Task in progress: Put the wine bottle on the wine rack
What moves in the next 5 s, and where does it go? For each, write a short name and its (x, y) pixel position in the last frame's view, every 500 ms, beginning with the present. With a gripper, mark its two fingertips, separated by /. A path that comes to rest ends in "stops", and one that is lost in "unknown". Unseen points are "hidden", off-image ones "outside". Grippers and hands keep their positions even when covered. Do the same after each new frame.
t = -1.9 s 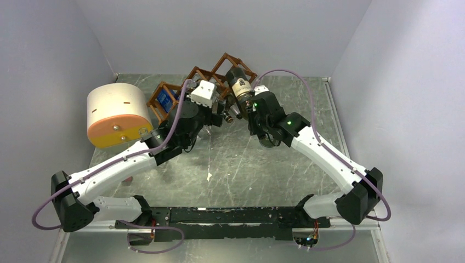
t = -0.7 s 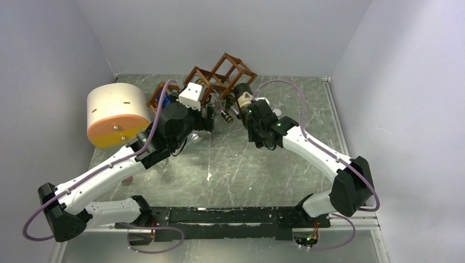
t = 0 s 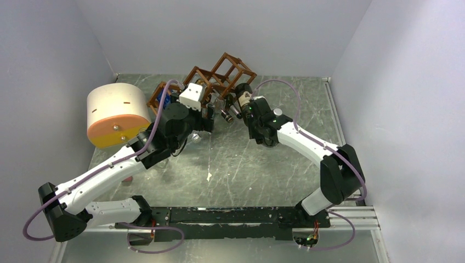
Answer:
dark wine bottle with cream label: (248, 103) (247, 100) (245, 95) (241, 88) (237, 82) (234, 78) (231, 75) (229, 74) stops
robot's left gripper: (191, 105)/(214, 112) (191, 105)/(214, 112) (191, 105)/(214, 112) (191, 105)/(214, 113) (190, 106)/(213, 113) (188, 105)/(211, 113) (186, 107)/(209, 114) (184, 106)/(208, 113) stops
robot's right gripper: (251, 134)/(258, 132) (252, 131)/(258, 130) (250, 127)/(256, 125) (249, 119)/(255, 117) (251, 111)/(256, 108) (251, 104)/(256, 100) (248, 99)/(253, 94) (251, 96)/(255, 91) (242, 92)/(248, 84) (233, 90)/(246, 77) (237, 68)/(253, 61)

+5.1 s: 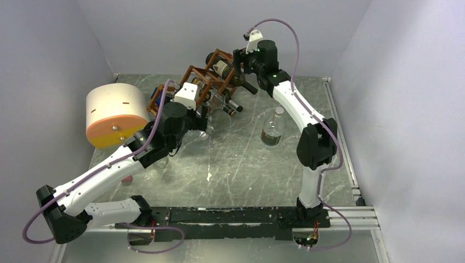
dark wine bottle with cream label: (227, 72) (227, 72) (237, 78) stops
robot's left gripper: (182, 105)/(205, 112) (183, 106)/(206, 112) (182, 106)/(206, 112) (183, 106)/(207, 112) (195, 109)/(216, 118) (201, 112)/(221, 121) (206, 113)/(224, 123) (212, 116)/(230, 126) stops
robot's right gripper: (233, 64)/(249, 58) (232, 65)/(239, 63) (242, 71)/(247, 69) (245, 74)/(259, 69) (271, 106)/(286, 105) (275, 112)/(283, 112) (284, 116)/(292, 118) (287, 134)/(293, 137) (275, 153)/(281, 156) (271, 159)/(278, 161) (271, 160)/(277, 161)

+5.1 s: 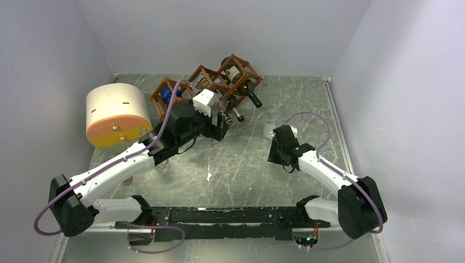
wide clear bottle with label: (272, 127) (272, 126) (272, 126) (276, 123) (280, 114) (273, 95) (248, 68) (236, 68) (225, 70) stops
robot's left gripper: (211, 116)/(229, 125) (209, 114)/(228, 123) (208, 113)/(226, 123) (207, 113)/(226, 123) (202, 110)/(222, 119) (183, 103)/(206, 107) (173, 100)/(196, 103) stops
robot's right gripper: (270, 159)/(278, 160) (270, 154)/(279, 155) (269, 149)/(277, 150) (270, 149)/(277, 150) (276, 140)/(283, 140) (273, 117)/(281, 117) (250, 94)/(257, 93) (233, 90)/(239, 88) (231, 93)/(237, 91) (227, 89)/(238, 84) (224, 78)/(237, 73)

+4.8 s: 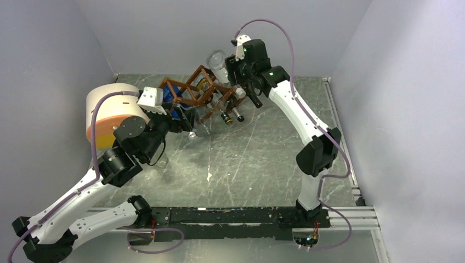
slim clear glass bottle: (156, 152) (156, 152) (156, 152) (156, 152) (158, 153) (181, 156) (217, 158) (237, 152) (243, 149) (238, 150) (231, 157)
robot's left gripper: (172, 103)/(195, 106) (156, 92)/(180, 96) (130, 82)/(155, 88) (129, 82)/(154, 88) (127, 83)/(152, 89) (132, 85)/(156, 91) (161, 105)/(185, 108) (189, 121)/(210, 127) (213, 135)/(226, 151) (224, 139)/(231, 159) (228, 151)/(229, 174)
robot's right gripper: (228, 78)/(241, 74) (199, 106)/(210, 97) (162, 132)/(173, 119) (138, 143)/(147, 129) (138, 137)/(142, 132) (164, 137)/(169, 131) (207, 143)/(213, 138) (231, 132)/(237, 129) (239, 127)/(246, 125) (234, 130)/(240, 126) (227, 142)/(232, 135)

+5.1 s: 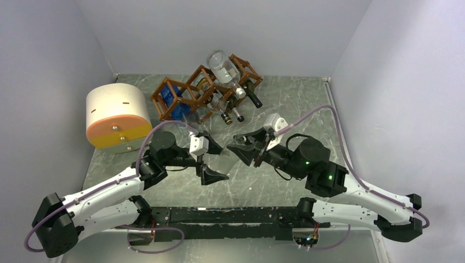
slim clear glass bottle: (230, 158) (231, 160) (231, 156) (231, 149) (227, 128) (230, 113) (232, 109) (233, 108) (235, 110) (241, 103) (253, 90)
robot's left gripper: (228, 154)/(228, 177) (232, 161)/(229, 176) (234, 159)/(230, 178) (234, 152)/(234, 167) (226, 115)/(232, 130) (225, 102)/(229, 113) (231, 98)/(232, 108) (237, 104)/(237, 112) (236, 105)/(235, 115) (238, 97)/(239, 120) (227, 104)/(236, 129)
robot's right gripper: (228, 143)/(233, 136) (232, 148)/(235, 140) (230, 150)/(234, 141) (229, 152)/(238, 134) (240, 133)/(253, 118) (245, 125)/(262, 116) (240, 140)/(257, 132) (239, 140)/(256, 132) (239, 137)/(254, 132) (243, 130)/(258, 125) (253, 118)/(269, 115)

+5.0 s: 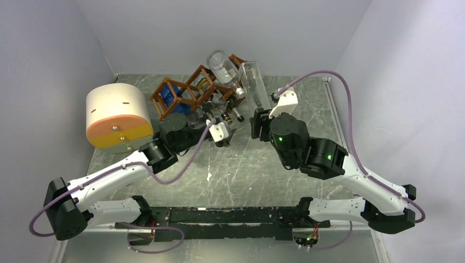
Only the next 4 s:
slim clear glass bottle: (254, 89) (241, 81) (208, 86) (194, 89) stops
robot's left gripper: (225, 104)/(236, 128) (187, 91)/(212, 98) (148, 95)/(175, 90) (154, 102)/(180, 93) (151, 100)/(178, 97) (151, 100)/(177, 97) (156, 102)/(183, 101) (158, 103)/(184, 104) (140, 106)/(166, 111)
robot's right gripper: (253, 117)/(269, 115) (245, 101)/(260, 99) (206, 100)/(218, 97) (191, 101)/(203, 100) (190, 101)/(202, 101) (190, 103)/(207, 102) (196, 98)/(214, 96) (240, 115)/(262, 115) (279, 105)/(303, 110)

